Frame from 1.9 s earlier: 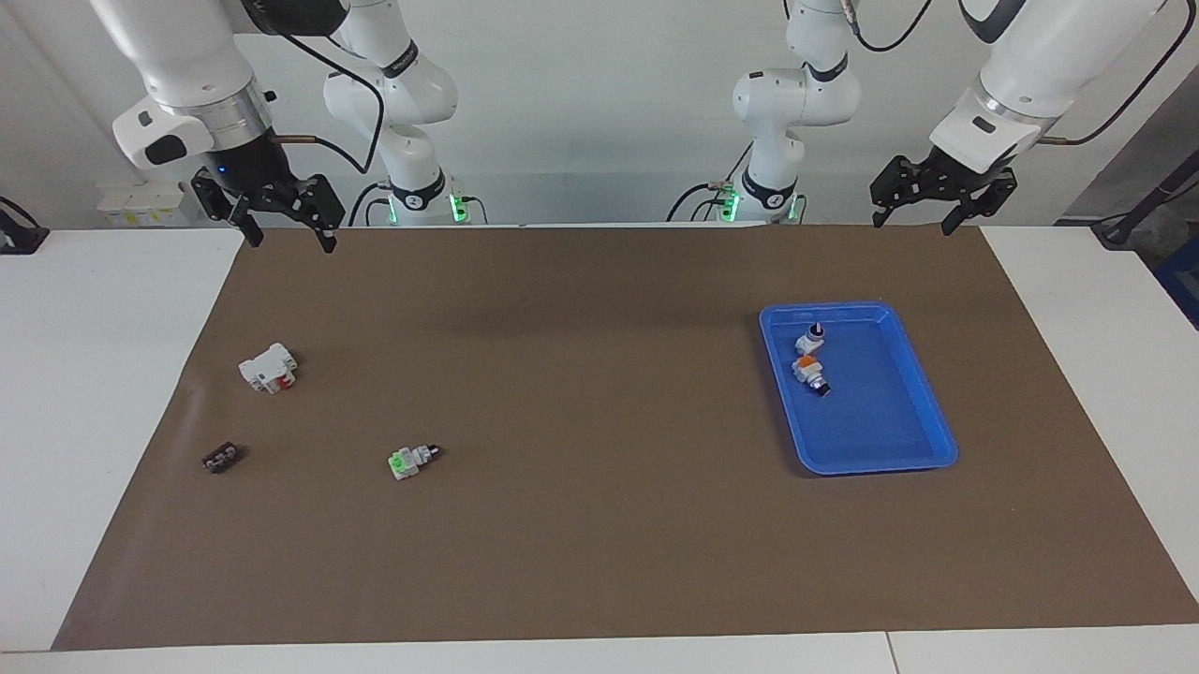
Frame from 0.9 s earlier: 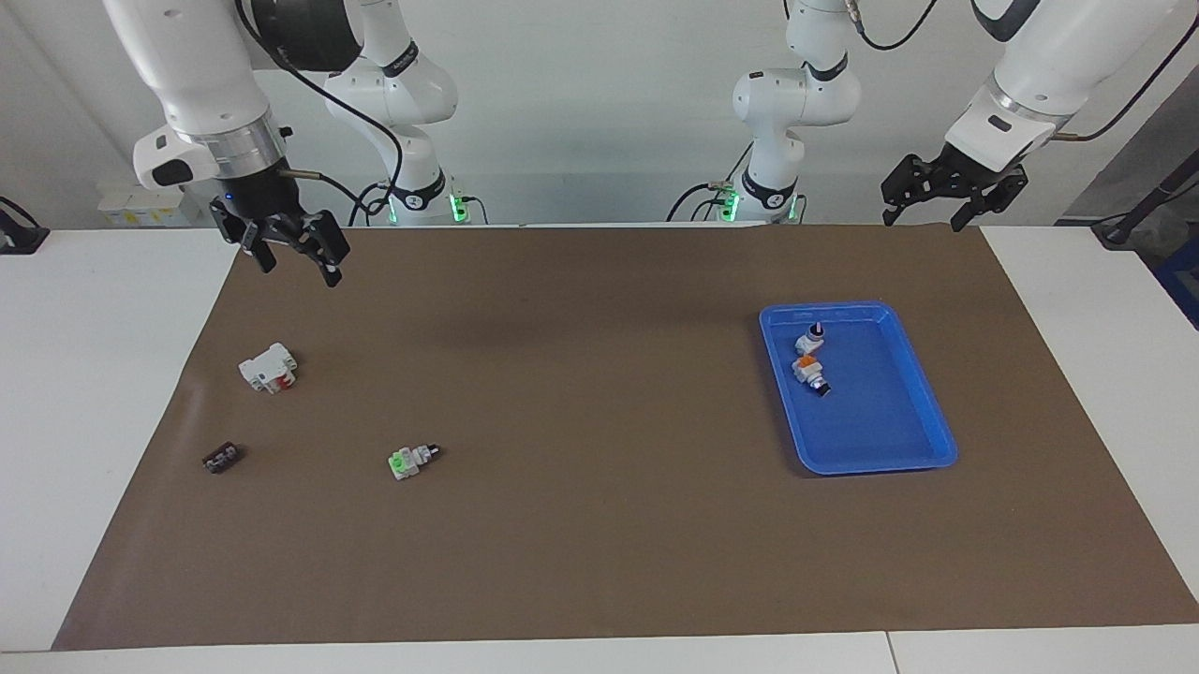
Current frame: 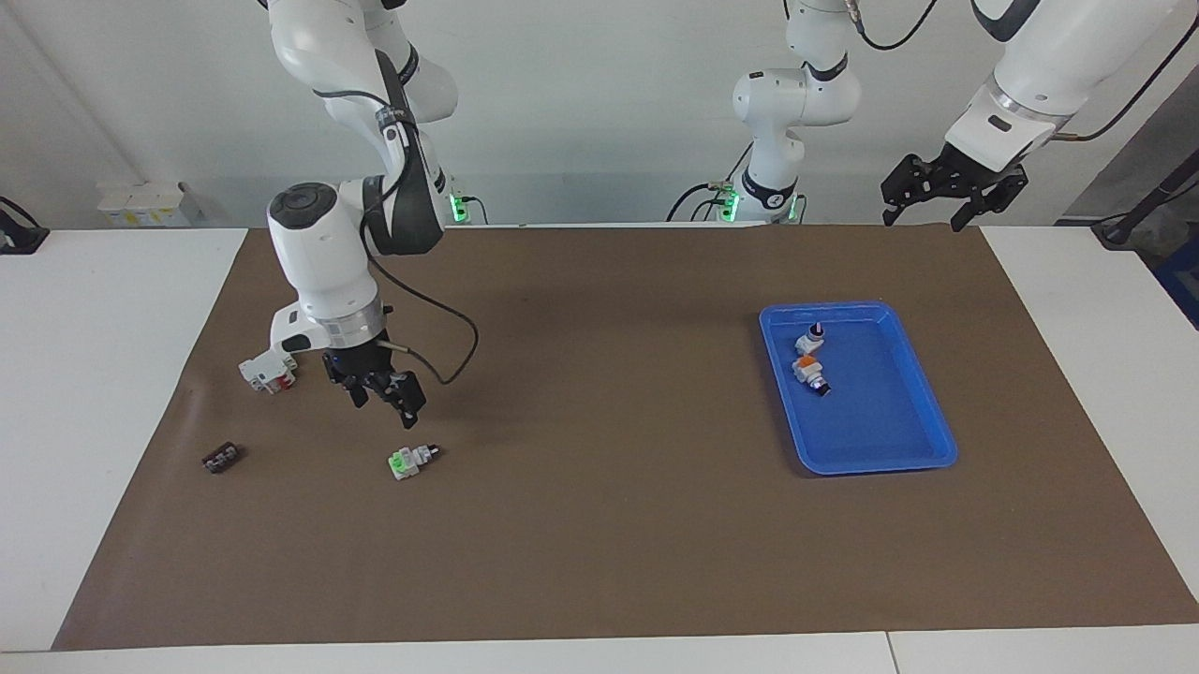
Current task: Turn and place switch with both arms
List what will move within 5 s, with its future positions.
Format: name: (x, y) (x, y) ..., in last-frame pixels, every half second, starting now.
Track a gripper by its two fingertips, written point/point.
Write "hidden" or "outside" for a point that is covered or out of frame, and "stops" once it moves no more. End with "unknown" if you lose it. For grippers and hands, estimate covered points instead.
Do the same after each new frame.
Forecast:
green and white switch with black knob: (412, 461) (412, 461) (410, 461) (408, 462) (409, 461) (462, 431) (563, 327) (628, 238) (652, 197) (666, 191) (682, 189)
robot's left gripper: (891, 220)/(954, 225) (891, 220)/(954, 225) (891, 220)/(954, 225) (891, 220)/(954, 225) (891, 220)/(954, 225) (891, 220)/(954, 225) (887, 220)/(950, 226) (886, 221)/(949, 227) (830, 206)/(880, 220) (782, 180)/(830, 202) (748, 163)/(799, 189)
robot's right gripper: (370, 415)/(412, 437) (396, 425)/(422, 455) (395, 439)/(417, 468) (391, 451)/(413, 479) (400, 461)/(412, 480) (452, 439)/(464, 454) (562, 329)/(568, 349) (631, 221)/(636, 241) (646, 201)/(654, 220) (666, 194)/(673, 214) (678, 194)/(685, 213)

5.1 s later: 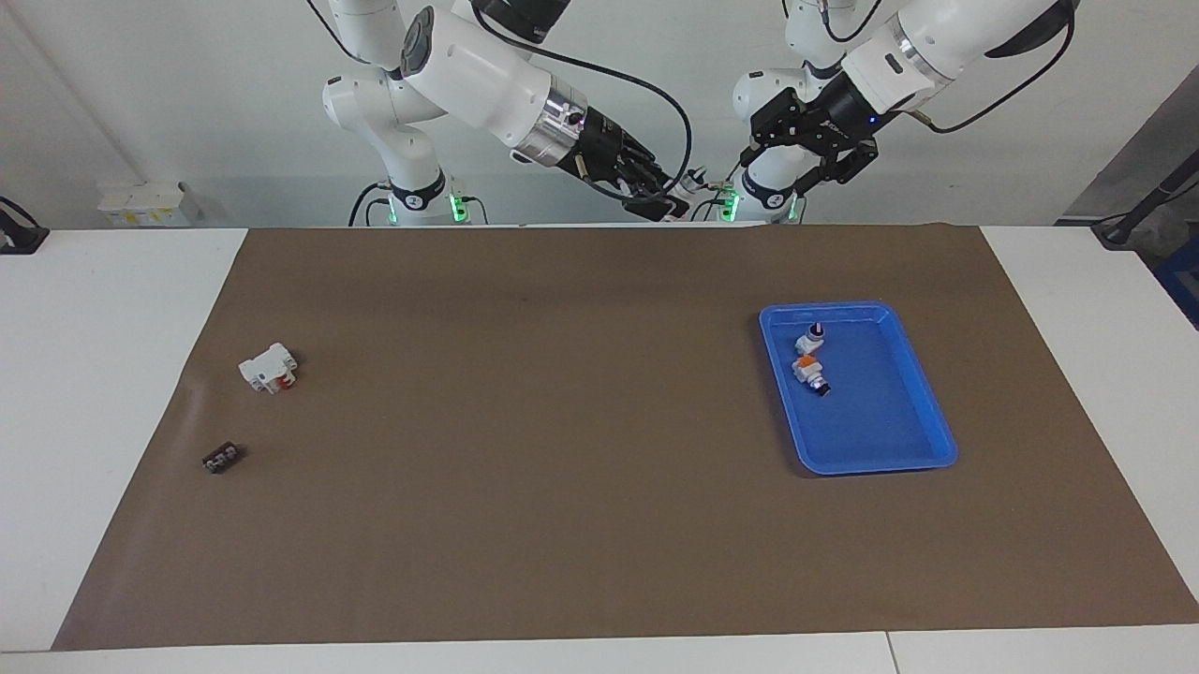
robot's left gripper: (747, 162)/(798, 188) (740, 144)/(790, 172) (716, 145)/(756, 175) (696, 159)/(724, 185) (691, 159)/(710, 178) (697, 168)/(707, 177) (695, 177)/(701, 183) stops

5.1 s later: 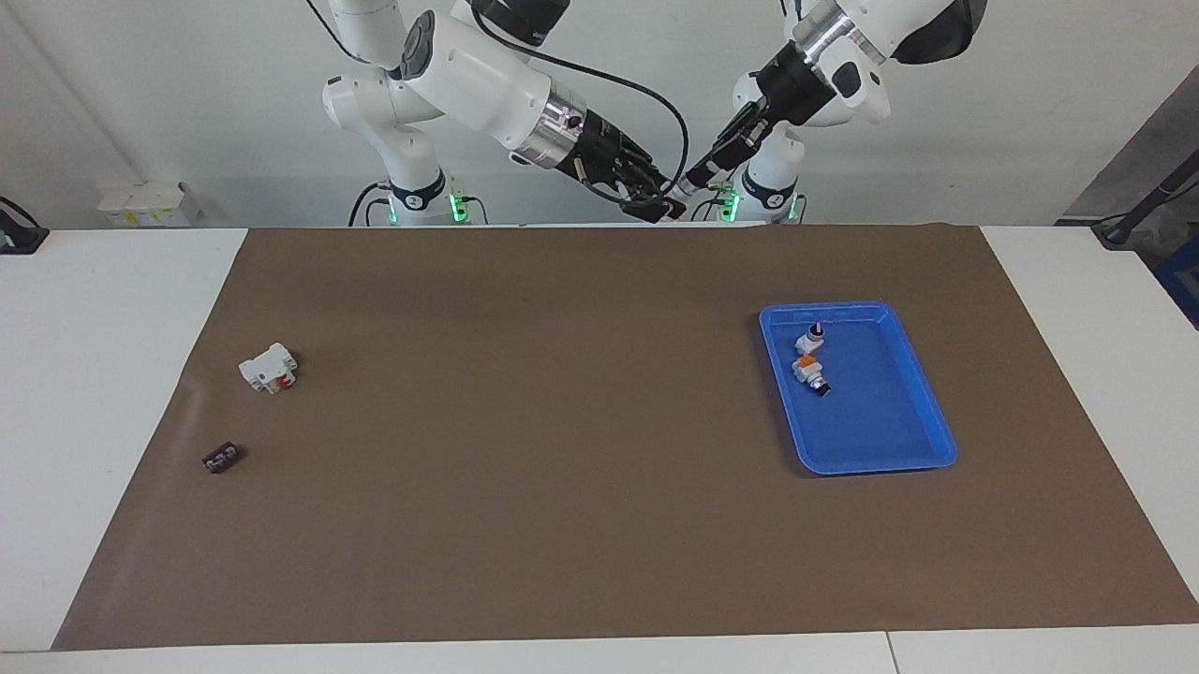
green and white switch with black knob: (682, 191) (686, 187) (686, 187) (705, 217) (743, 275) (776, 335) (802, 370) (824, 389) (827, 365) (829, 344) (834, 337)
robot's left gripper: (698, 178)/(699, 175) (704, 173)/(704, 169) (707, 175)/(706, 170) (733, 200)/(731, 195) (772, 257)/(771, 253) (804, 340)/(802, 335) (835, 372)/(834, 368) (852, 383)/(852, 379) (838, 344)/(840, 341) (856, 348)/(858, 345) (852, 330)/(855, 328)
robot's right gripper: (675, 195)/(681, 214) (677, 189)/(684, 208) (670, 180)/(683, 211) (624, 166)/(646, 201) (480, 190)/(516, 210) (347, 225)/(406, 237) (274, 236)/(339, 244) (258, 252)/(323, 260) (257, 243)/(324, 250) stops

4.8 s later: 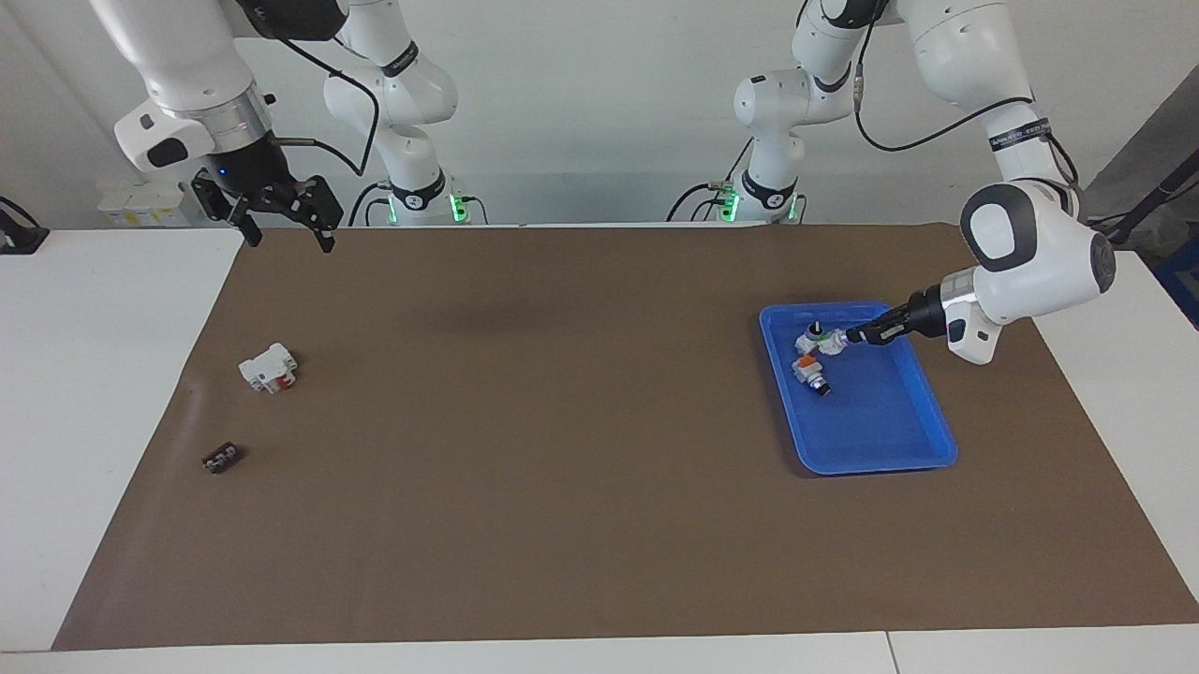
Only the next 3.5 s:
robot's left gripper: (855, 338)/(858, 336) (855, 330)/(859, 329) (854, 336)/(879, 331) (886, 350)/(935, 352) (885, 306)/(940, 316) (911, 247)/(981, 256) (916, 206)/(987, 214) (915, 203)/(984, 208)

